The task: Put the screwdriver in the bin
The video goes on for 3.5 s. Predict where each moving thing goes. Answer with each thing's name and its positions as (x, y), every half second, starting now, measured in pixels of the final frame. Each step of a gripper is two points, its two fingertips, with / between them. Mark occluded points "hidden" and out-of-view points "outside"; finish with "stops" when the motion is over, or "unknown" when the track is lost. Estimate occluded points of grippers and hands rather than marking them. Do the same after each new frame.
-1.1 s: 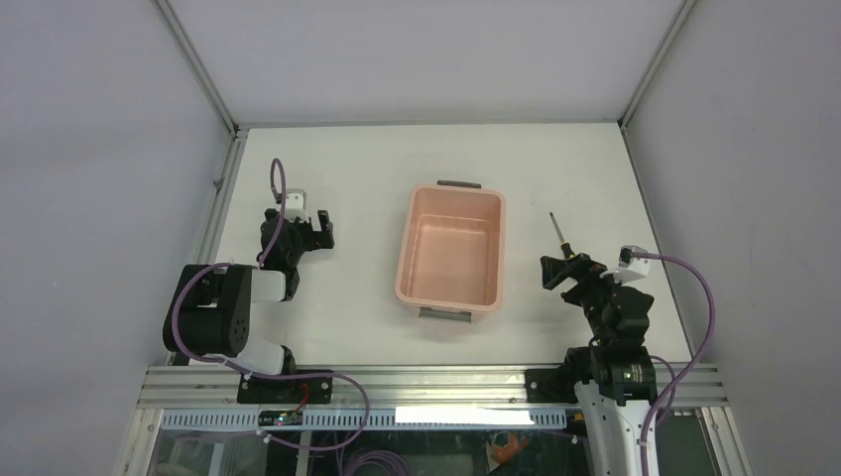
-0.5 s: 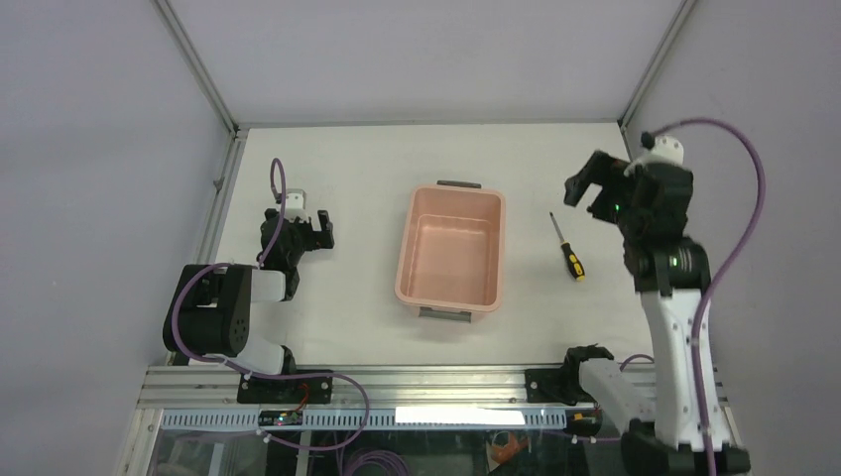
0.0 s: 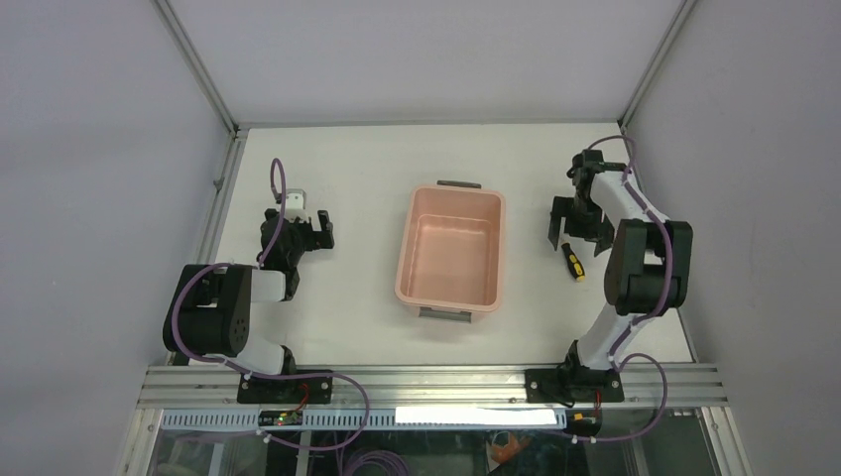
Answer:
black and yellow screwdriver: (568, 247) (569, 244) (560, 232) (510, 231) (451, 252) (446, 266) stops
robot's right gripper: (558, 247)/(594, 253) (571, 262)/(573, 262) (565, 244)/(571, 246) (490, 249)/(496, 250) (446, 266)/(452, 267) (440, 275)/(461, 275) (444, 231)/(483, 230) (547, 226)/(584, 240)

